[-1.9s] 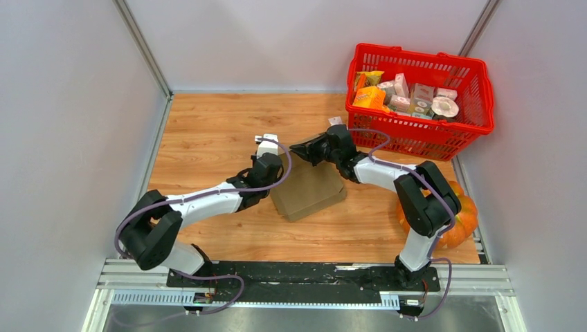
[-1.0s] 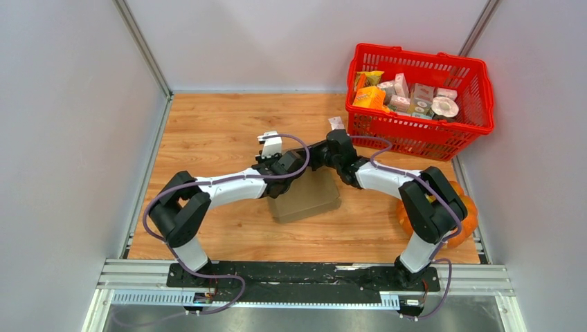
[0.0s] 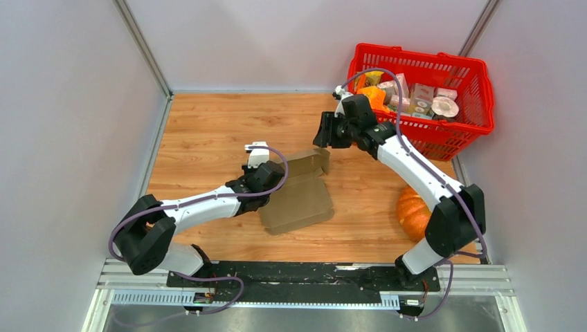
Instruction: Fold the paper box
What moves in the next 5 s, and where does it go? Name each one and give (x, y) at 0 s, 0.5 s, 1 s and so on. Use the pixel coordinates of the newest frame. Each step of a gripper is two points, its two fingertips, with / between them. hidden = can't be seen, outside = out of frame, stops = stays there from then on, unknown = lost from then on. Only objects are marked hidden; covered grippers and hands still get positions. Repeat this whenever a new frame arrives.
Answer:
robot's right gripper: (315, 142)/(327, 142) (313, 152)/(322, 154) (305, 154)/(313, 157) (305, 146)/(306, 147) (303, 144)/(312, 152) (322, 180)/(322, 180) (326, 171)/(326, 171) (324, 170)/(324, 170) (315, 174)/(315, 174) (310, 177)/(310, 177) (316, 181)/(319, 181)

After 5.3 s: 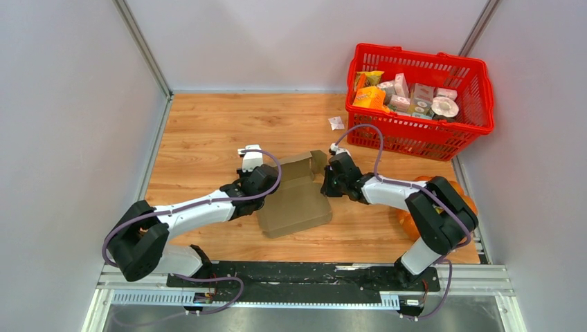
brown cardboard box: (294, 194) (294, 194) (294, 194) (294, 196) (288, 190) (283, 183) (278, 175) (275, 174) (275, 179) (274, 184) (275, 186)
robot's left gripper: (254, 178)/(254, 178) (255, 178)/(255, 178) (254, 178)/(254, 178) (255, 178)/(255, 178) (255, 178)/(255, 178) (246, 181)/(261, 181) (275, 194)/(275, 194) (297, 195)/(297, 195) (303, 194)/(303, 194) stops
robot's right gripper: (322, 190)/(323, 190) (325, 186)/(336, 186) (324, 173)/(329, 172) (321, 170)/(322, 169) (321, 178)/(321, 178) (322, 178)/(322, 178) (318, 177)/(319, 177) (317, 177)/(318, 177) (308, 180)/(311, 180) (308, 183)/(319, 182) (325, 176)/(339, 171)

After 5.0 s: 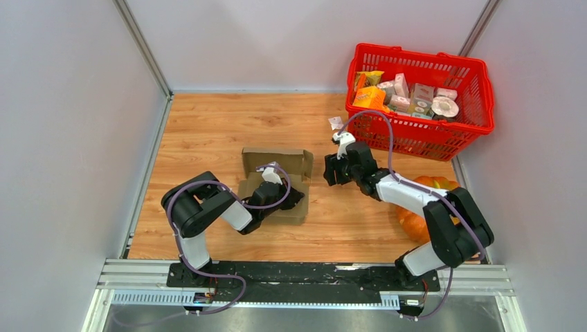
robot's left gripper: (304, 194)/(304, 194) (304, 194)/(304, 194) (304, 194)/(304, 194) (303, 195)/(303, 195) (303, 195)/(303, 195) (299, 196)/(299, 196) (252, 185)/(255, 184) (226, 196)/(235, 195) (231, 181)/(236, 180) (240, 173)/(240, 173) (242, 175)/(242, 175)
robot's right gripper: (324, 176)/(337, 171) (310, 178)/(318, 170) (303, 175)/(308, 168) (297, 173)/(301, 167) (294, 168)/(299, 163) (288, 168)/(288, 168) (294, 165)/(294, 165) stops

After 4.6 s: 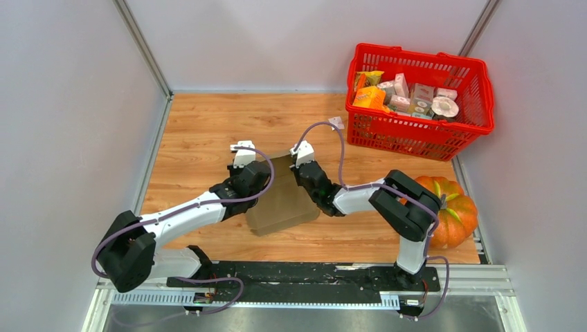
brown cardboard box: (281, 194) (283, 196) (284, 197) (284, 196) (284, 196) (284, 195) (284, 190) (269, 183) (250, 188) (247, 202) (240, 195)
robot's left gripper: (241, 172)/(241, 172) (242, 175)/(242, 175) (244, 176)/(244, 176) (242, 182)/(253, 181) (262, 198)/(268, 199) (298, 220)/(305, 228) (302, 214)/(305, 220) (299, 207)/(299, 207) (261, 163)/(261, 163) (228, 170)/(228, 170) (216, 170)/(216, 164)
robot's right gripper: (297, 164)/(298, 164) (298, 163)/(298, 163) (300, 173)/(315, 164) (314, 183)/(330, 179) (318, 214)/(326, 214) (319, 216)/(319, 216) (320, 212)/(320, 212) (328, 188)/(342, 189) (348, 179)/(368, 179) (342, 192)/(362, 191) (339, 201)/(359, 199)

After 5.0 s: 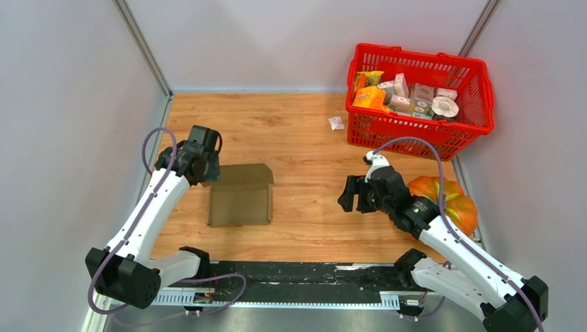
small white packet: (337, 123) (337, 123) (337, 123) (337, 123) hidden hidden (340, 143) hidden (339, 144) (339, 145) hidden
robot's left gripper: (216, 172)/(215, 160) (205, 181)/(206, 164) (219, 189)/(231, 179) (240, 192)/(250, 191) (242, 189)/(252, 190) (239, 194)/(249, 196) stops
robot's right gripper: (339, 201)/(359, 199) (340, 189)/(354, 187) (311, 120)/(312, 120) (331, 116)/(332, 116) (335, 116)/(335, 116) (335, 124)/(335, 124) (322, 157)/(322, 157) (324, 150)/(324, 150) (345, 129)/(345, 128) (346, 138)/(346, 137) (331, 163)/(331, 162)

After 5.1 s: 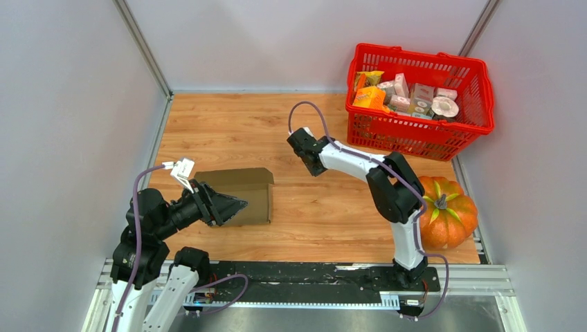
small white packet: hidden hidden (328, 156) (328, 156) hidden hidden hidden (241, 213) stops
robot's left gripper: (238, 197)/(247, 200) (237, 198)/(247, 200) (237, 199)/(246, 202) (237, 199)/(246, 202) (236, 200)/(245, 202) (221, 196)/(235, 197) (198, 202)/(214, 202) (206, 204)/(221, 204) (211, 209)/(226, 209) (212, 214)/(226, 213) (230, 205)/(241, 204)
robot's right gripper: (323, 169)/(327, 167) (313, 148)/(335, 149) (314, 150)/(333, 156) (326, 154)/(331, 156) (334, 165)/(337, 166) (291, 214)/(295, 212) (231, 209)/(245, 197) (276, 211)/(294, 194) (271, 188)/(285, 175) (267, 180)/(270, 177) (280, 185)/(280, 185)

